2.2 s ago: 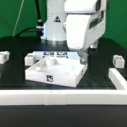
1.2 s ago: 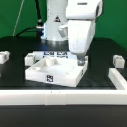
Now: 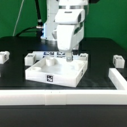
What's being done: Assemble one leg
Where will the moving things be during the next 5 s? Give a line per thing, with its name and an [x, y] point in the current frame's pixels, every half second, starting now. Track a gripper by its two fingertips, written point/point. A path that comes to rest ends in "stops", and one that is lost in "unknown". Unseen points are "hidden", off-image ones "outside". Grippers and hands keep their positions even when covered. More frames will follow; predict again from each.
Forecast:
white square tabletop: [57, 71] [57, 71] [57, 71] [55, 72] [55, 72] [61, 74] [70, 77] [78, 78] [85, 79] [89, 80] [89, 82]
gripper: [71, 61]/[75, 55] [65, 63]/[71, 57] [65, 68]/[70, 61] [67, 66]/[69, 64] [67, 65]/[68, 64] [68, 66]/[69, 65] [71, 68]/[71, 67] [74, 69]/[74, 68] [82, 71]/[81, 71] [87, 72]/[87, 72] [87, 73]/[87, 71]

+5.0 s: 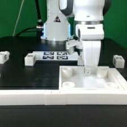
gripper: [87, 73]/[87, 71] [88, 75]/[86, 69] [90, 68]/[88, 63] [93, 56]/[93, 52] [91, 56]/[101, 53] [102, 56]/[119, 53] [110, 54]/outside [111, 53]/outside [110, 53]/outside [108, 54]/[126, 54] [111, 58]/outside

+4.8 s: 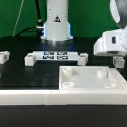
white table leg: [119, 62] [119, 62] [118, 62] [117, 61] [116, 57] [115, 47] [108, 42] [108, 40] [109, 44] [112, 47] [113, 54]
gripper: [110, 57]/outside [109, 61]/[126, 61] [112, 61]/[123, 61] [114, 61]/[121, 61] [110, 50]/[118, 50] [112, 47]/[120, 47] [103, 43]/[112, 42] [102, 40]/[111, 39] [104, 44]/[113, 43] [106, 45]/[115, 44] [106, 51]/[116, 50]

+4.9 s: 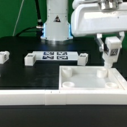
white table leg: [112, 52] [118, 63] [115, 66] [114, 70] [113, 74] stops
gripper: [106, 47]/[115, 46] [112, 61]/[122, 60] [109, 64]/[120, 63] [108, 69]/[118, 68] [107, 72]/[117, 72] [104, 73]/[121, 72] [101, 73]/[123, 71] [105, 58]/outside [103, 63]/[126, 60] [103, 67]/[126, 62] [109, 66]/[120, 64]

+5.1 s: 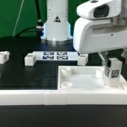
white table leg: [112, 74] [115, 74] [114, 74] stops
gripper: [109, 66]/[120, 64] [110, 66]/[122, 65] [110, 65]/[121, 67] [111, 64]/[117, 68] [109, 63]/[119, 69] [108, 63]/outside [103, 67]/outside [103, 68]/[126, 66] [109, 68]/[121, 67] [108, 67]/[120, 69] [109, 66]/[116, 70]

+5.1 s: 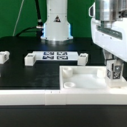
gripper: [110, 66]/[116, 70] [112, 66]/[113, 70] [110, 64]/[120, 73] [105, 65]/outside [103, 67]/outside [107, 68]/[124, 68] [109, 67]/[121, 69] [110, 67]/[118, 70] [115, 66]/[117, 70] [115, 66]/[117, 71] [110, 64]/[125, 72]

